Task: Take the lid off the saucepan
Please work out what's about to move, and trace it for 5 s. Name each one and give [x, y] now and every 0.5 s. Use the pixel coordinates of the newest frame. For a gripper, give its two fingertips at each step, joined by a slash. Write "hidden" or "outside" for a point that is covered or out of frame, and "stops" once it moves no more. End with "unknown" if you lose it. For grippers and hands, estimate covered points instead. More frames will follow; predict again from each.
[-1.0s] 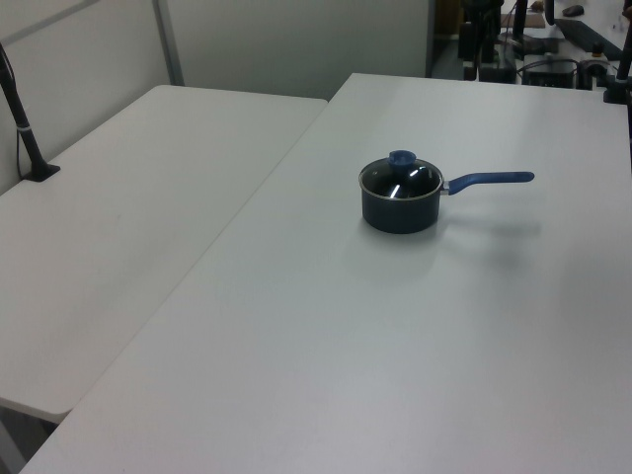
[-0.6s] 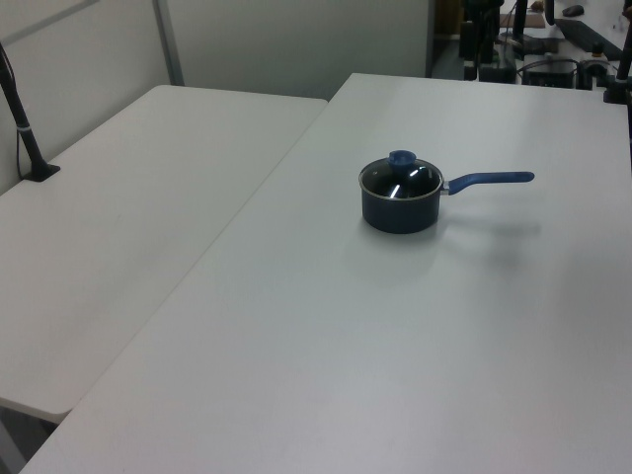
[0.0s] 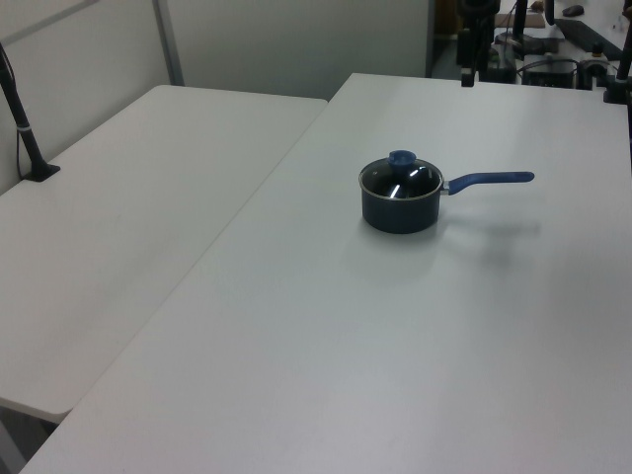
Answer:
glass lid with blue knob: [401, 177] [401, 177] [401, 177] [400, 177] [399, 177] [399, 176] [401, 166] [420, 145] [456, 131] [457, 142] [454, 147]
gripper: [480, 73]/[467, 88] [441, 114]/[425, 131] [415, 143]/[396, 160] [408, 154]/[389, 172] [406, 156]/[391, 170] [405, 156]/[392, 170] [405, 145]/[391, 158] [425, 117]/[412, 130] [463, 109]/[453, 122] [462, 127]/[452, 139] [458, 129]/[449, 142]

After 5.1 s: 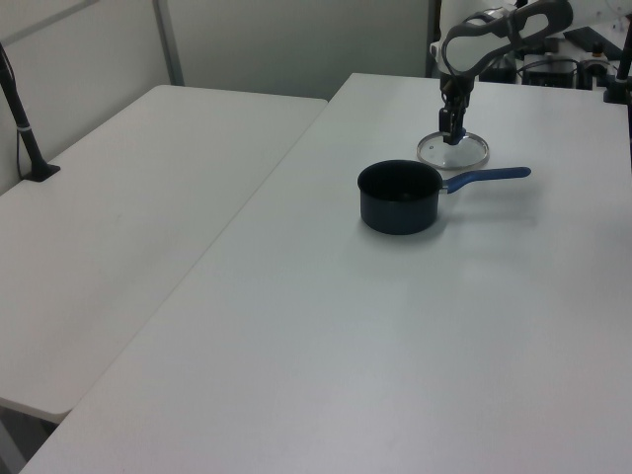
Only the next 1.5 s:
gripper: [459, 129]/[450, 143] [464, 126]/[451, 145] [467, 81]/[449, 98] [478, 77]/[466, 96]

